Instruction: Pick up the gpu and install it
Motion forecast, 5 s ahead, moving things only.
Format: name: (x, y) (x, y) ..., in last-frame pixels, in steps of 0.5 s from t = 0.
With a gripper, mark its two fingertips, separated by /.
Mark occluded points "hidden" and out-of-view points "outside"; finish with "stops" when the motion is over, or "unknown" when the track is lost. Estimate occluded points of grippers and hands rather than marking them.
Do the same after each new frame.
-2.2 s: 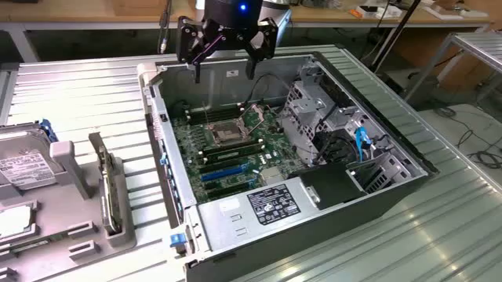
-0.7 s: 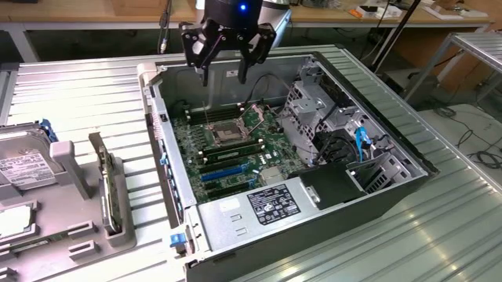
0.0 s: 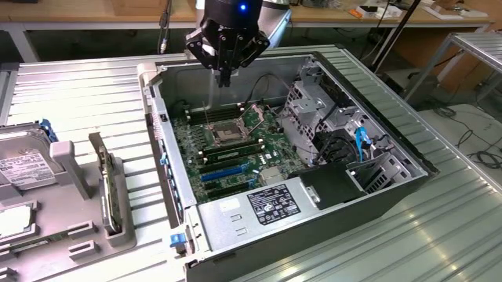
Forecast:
gripper: (228, 82)/(219, 83) (223, 83)/(223, 83) (220, 83)/(219, 83) (218, 83)/(217, 83) (216, 84)/(216, 84) (215, 84)/(215, 84) (214, 84)/(214, 84) (213, 84)/(213, 84) (211, 84)/(211, 85) (209, 85)/(209, 85) (207, 85)/(206, 85)

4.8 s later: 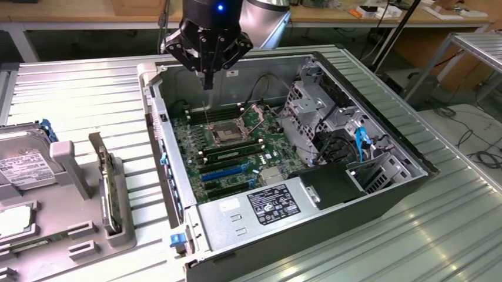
gripper: (208, 85)/(207, 85) (205, 85)/(204, 85) (200, 86)/(200, 86) (196, 86)/(196, 86) (192, 87)/(192, 87) (188, 87)/(187, 87) (183, 88)/(182, 88) (179, 88)/(179, 88) (175, 89)/(175, 89) (170, 89)/(170, 89) (164, 90)/(164, 90)

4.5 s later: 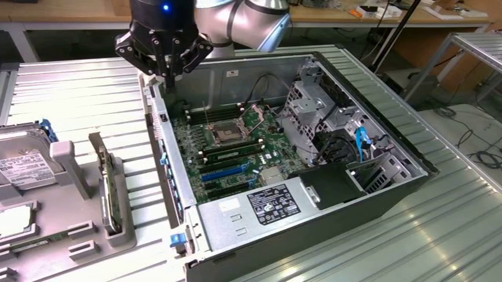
gripper: (170, 89)/(170, 89) (164, 90)/(164, 90) (159, 91)/(158, 91) (154, 91)/(154, 91) (150, 92)/(149, 92) (145, 92)/(145, 92) (139, 93)/(138, 93) (133, 94)/(133, 94) (128, 94)/(127, 95) (120, 95)/(120, 95) (114, 96)/(113, 96)

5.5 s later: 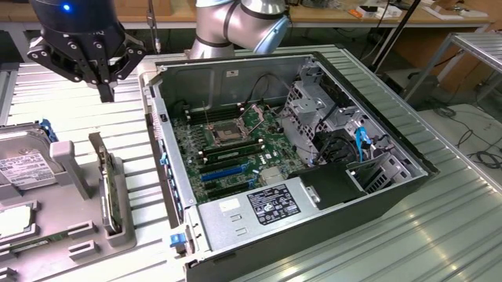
gripper: (109, 97)/(109, 97) (105, 97)/(104, 98) (101, 98)/(101, 98) (97, 99)/(96, 99) (94, 99)/(93, 99) (91, 99)/(90, 100) (91, 100)/(90, 100) (91, 100)/(90, 100) (93, 100)/(88, 100) (101, 99)/(80, 101) (103, 98)/(78, 101)

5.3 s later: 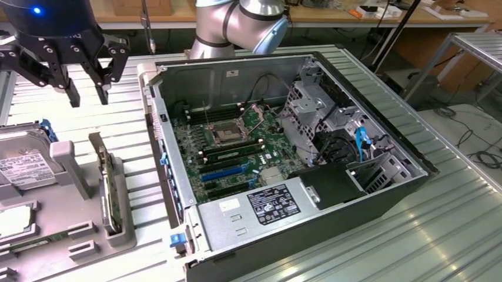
gripper: (104, 100)/(78, 102) (104, 102)/(79, 104) (105, 105)/(80, 108) (106, 110)/(81, 112) (107, 113)/(82, 116) (109, 119)/(84, 122) (110, 123)/(85, 126) (111, 128)/(86, 131) (112, 134)/(87, 137) (113, 143)/(88, 146) (114, 148)/(88, 151)

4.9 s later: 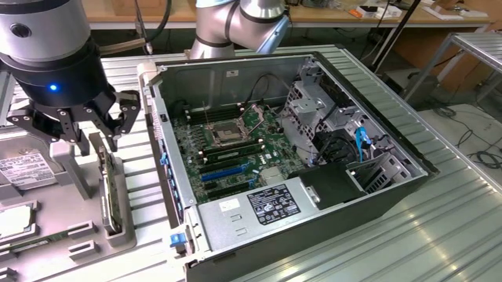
gripper: (114, 147)/(88, 150) (114, 151)/(89, 155) (115, 156)/(89, 160) (115, 158)/(89, 162) (115, 158)/(89, 162) (115, 158)/(89, 162) (116, 161)/(91, 165) (117, 166)/(92, 170) (116, 172)/(92, 176) (116, 176)/(91, 180) (115, 178)/(91, 182)

